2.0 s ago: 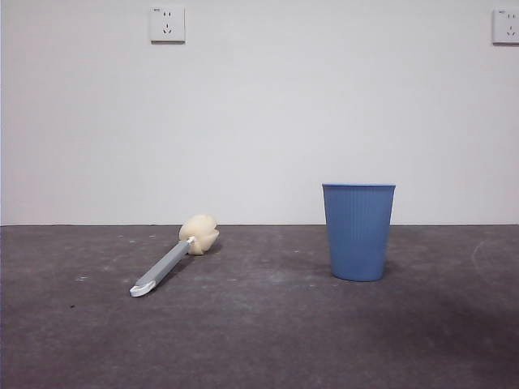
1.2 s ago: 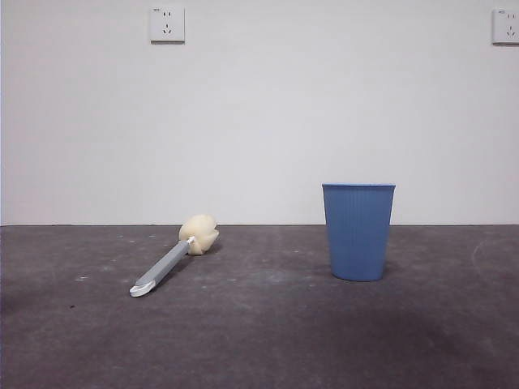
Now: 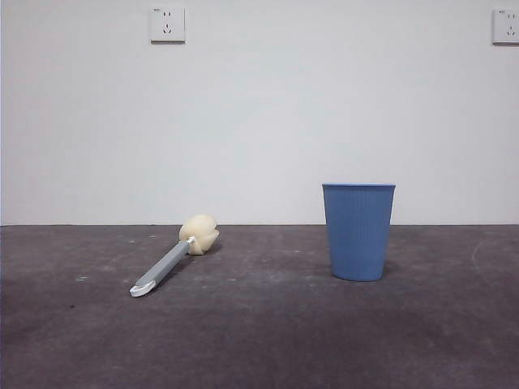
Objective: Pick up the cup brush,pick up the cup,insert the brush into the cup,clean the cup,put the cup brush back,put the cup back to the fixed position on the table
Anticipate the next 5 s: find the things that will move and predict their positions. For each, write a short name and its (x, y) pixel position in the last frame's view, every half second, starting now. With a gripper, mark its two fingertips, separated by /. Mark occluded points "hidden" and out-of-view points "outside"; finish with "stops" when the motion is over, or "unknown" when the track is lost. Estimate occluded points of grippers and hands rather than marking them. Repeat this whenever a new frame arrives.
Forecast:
sponge cup brush with grey handle: (177, 254) (177, 254) (177, 254) (177, 254) (179, 255) (166, 121) (138, 38) (128, 30) (131, 30) (130, 35) (121, 59)
blue ribbed cup: (358, 231) (358, 231) (358, 231) (358, 231) (358, 231) (358, 231) (358, 231) (358, 231) (358, 231) (358, 230) (368, 219)
left gripper: outside (23, 116)/(85, 66) (132, 217)/(200, 210) (130, 262)/(189, 262) (141, 273)/(167, 278) (127, 139)/(144, 142) (93, 58)/(109, 57) (81, 51)/(96, 48) (84, 51)/(100, 48) (82, 54)/(98, 51) (44, 71)/(55, 70)
right gripper: outside outside outside outside outside (431, 36)/(497, 119) (353, 158)/(431, 190) (329, 224)/(403, 238) (317, 231)/(384, 239) (320, 229)/(378, 234) (334, 229)/(382, 228)

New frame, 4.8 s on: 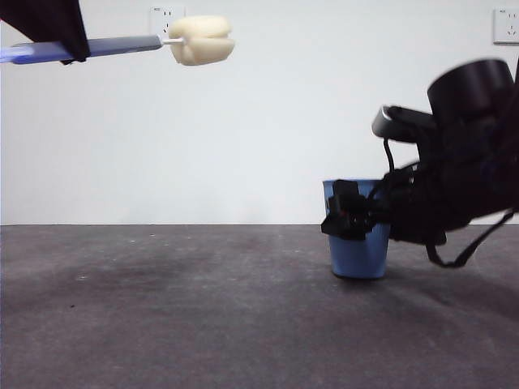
sponge cup brush with grey handle: (125, 45) (116, 83) (152, 148) (190, 171) (219, 191) (191, 204) (191, 199) (221, 196) (184, 187) (135, 180) (132, 159)
blue ribbed cup: (358, 228) (384, 203) (424, 192) (395, 202) (369, 214) (386, 222) (393, 219) (376, 217) (402, 215) (436, 187) (402, 95)
left gripper: (67, 62)/(82, 59) (5, 87)/(12, 90) (38, 147)/(36, 151) (97, 170)/(94, 175) (139, 190)/(135, 195) (87, 198)/(82, 204) (96, 196)/(91, 202) (139, 195)/(135, 201) (102, 186)/(98, 190) (56, 177)/(53, 182) (73, 167)/(83, 166)
right gripper: (322, 228)/(378, 232) (356, 232)/(390, 222) (427, 241)/(424, 225) (407, 257)/(391, 235) (388, 273)/(363, 246) (404, 278)/(377, 251) (409, 274)/(382, 248) (394, 273)/(368, 246) (416, 270)/(392, 245) (434, 234)/(429, 218) (371, 125)/(411, 118)

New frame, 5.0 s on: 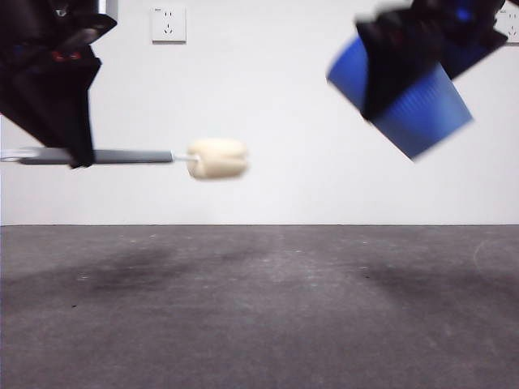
sponge cup brush with grey handle: (132, 157) (161, 192) (178, 255) stops
blue ribbed cup: (400, 90) (375, 39) (373, 37) (367, 47) (365, 151) (356, 196) (352, 230) stops
left gripper: (75, 166)/(86, 165) (129, 205)/(145, 206) (148, 273)/(169, 278) (135, 256)/(191, 251) (118, 100)/(170, 84) (59, 54)/(111, 36) (16, 20)/(70, 1) outside outside outside outside
right gripper: (367, 119)/(410, 113) (331, 45)/(402, 45) (328, 41)/(400, 43) (323, 52)/(393, 55) (327, 158)/(387, 161) (321, 202)/(380, 205) (321, 246)/(381, 246) (343, 250)/(415, 255) (392, 123)/(478, 180) outside outside

